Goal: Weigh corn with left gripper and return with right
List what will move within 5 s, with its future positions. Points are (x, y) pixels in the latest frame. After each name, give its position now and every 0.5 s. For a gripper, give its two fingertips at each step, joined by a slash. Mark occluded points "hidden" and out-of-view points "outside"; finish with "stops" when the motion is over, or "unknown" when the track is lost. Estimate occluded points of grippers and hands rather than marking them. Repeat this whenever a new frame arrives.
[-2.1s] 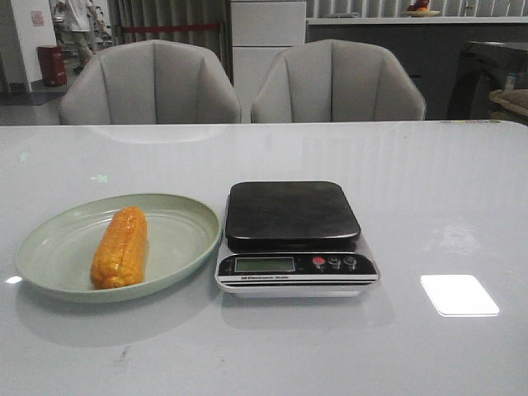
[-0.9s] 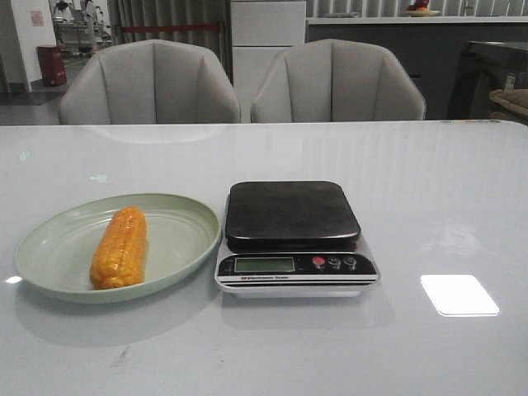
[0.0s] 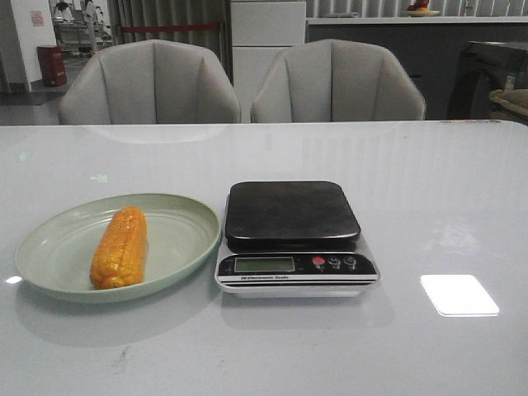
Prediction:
orange corn cob: (120, 248) (120, 248) (119, 249) (136, 233) (233, 172) (276, 196) (276, 202) stops
robot's left gripper: outside outside/(17, 117) (96, 219)/(155, 218) (124, 273)/(156, 272) (245, 198)/(273, 197) (273, 209)/(323, 207) (222, 118)/(273, 111) outside/(37, 64) outside stops

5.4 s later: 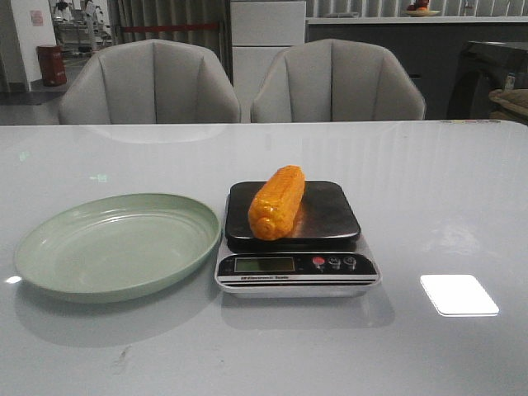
orange corn cob: (276, 202) (276, 202) (276, 202) (276, 202) (273, 201) (135, 187) (129, 245) (127, 248) stops
robot's right gripper: outside (307, 74)/(376, 88) (256, 121)/(319, 132) (251, 205)/(312, 214) (247, 224)/(291, 231) (109, 208)/(161, 215) (86, 249)/(154, 259) (152, 147)/(219, 157) (322, 54)/(395, 65) (478, 38)/outside outside

